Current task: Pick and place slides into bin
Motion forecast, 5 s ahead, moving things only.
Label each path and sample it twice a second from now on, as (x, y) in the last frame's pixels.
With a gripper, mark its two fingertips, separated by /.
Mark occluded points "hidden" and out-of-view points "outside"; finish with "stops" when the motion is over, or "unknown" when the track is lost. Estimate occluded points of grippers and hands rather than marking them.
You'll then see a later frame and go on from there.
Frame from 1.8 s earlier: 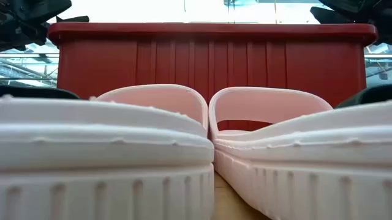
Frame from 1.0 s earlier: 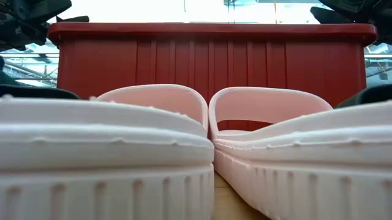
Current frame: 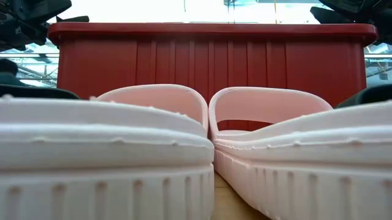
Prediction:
left gripper: (88, 19)/(71, 4) (88, 19)/(71, 4) (88, 19)/(71, 4) (90, 18)/(75, 3) (81, 22)/(71, 14) (65, 27)/(61, 29) (64, 26)/(59, 27) (62, 10)/(57, 14) outside outside outside
right gripper: (311, 10)/(320, 0) (311, 10)/(320, 0) (311, 10)/(320, 0) (316, 5)/(323, 0) (327, 11)/(332, 11) (338, 24)/(344, 26) (337, 24)/(343, 26) (341, 5)/(347, 9) outside outside outside

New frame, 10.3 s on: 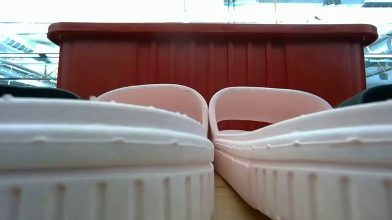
black slide sandal: hidden hidden hidden hidden hidden hidden (266, 1) (246, 3) (229, 5) hidden hidden
right gripper: outside outside outside outside outside outside outside outside outside (257, 40)/(265, 42) (265, 44)/(272, 45)

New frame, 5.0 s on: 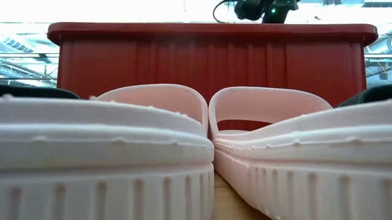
red plastic bin: (213, 81) (213, 81) (213, 81) (213, 81) (215, 81) (218, 81) (219, 81) (219, 81) (220, 81) (222, 81) (227, 80)
right gripper: (265, 43)/(272, 44) (265, 54)/(272, 55) (272, 60)/(279, 61) (280, 70)/(287, 71) (287, 77)/(295, 78) (290, 78)/(297, 79) (288, 76)/(296, 77) (286, 74)/(295, 75) (283, 73)/(300, 75) (280, 73)/(307, 75) (280, 70)/(314, 72)

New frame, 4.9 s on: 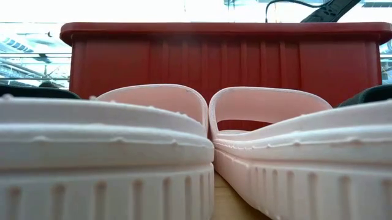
right gripper: (279, 72)/(312, 73) (286, 59)/(323, 60) (288, 44)/(330, 44) (283, 24)/(336, 16) (270, 11)/(343, 9) outside outside outside outside outside outside

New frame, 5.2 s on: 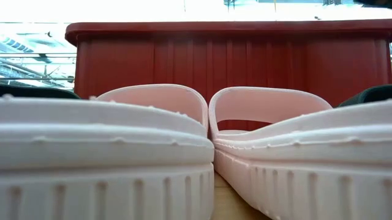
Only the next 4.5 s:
black slide sandal: (374, 115) (374, 115) (374, 115) (372, 117) (371, 119) (367, 118) (363, 91) (361, 42) hidden hidden
right gripper: outside (390, 82)/(391, 86) (380, 107)/(391, 109) (377, 117)/(391, 119) (376, 118)/(388, 119) (372, 117)/(384, 119) (363, 85)/(375, 86) (354, 28)/(366, 29) outside outside

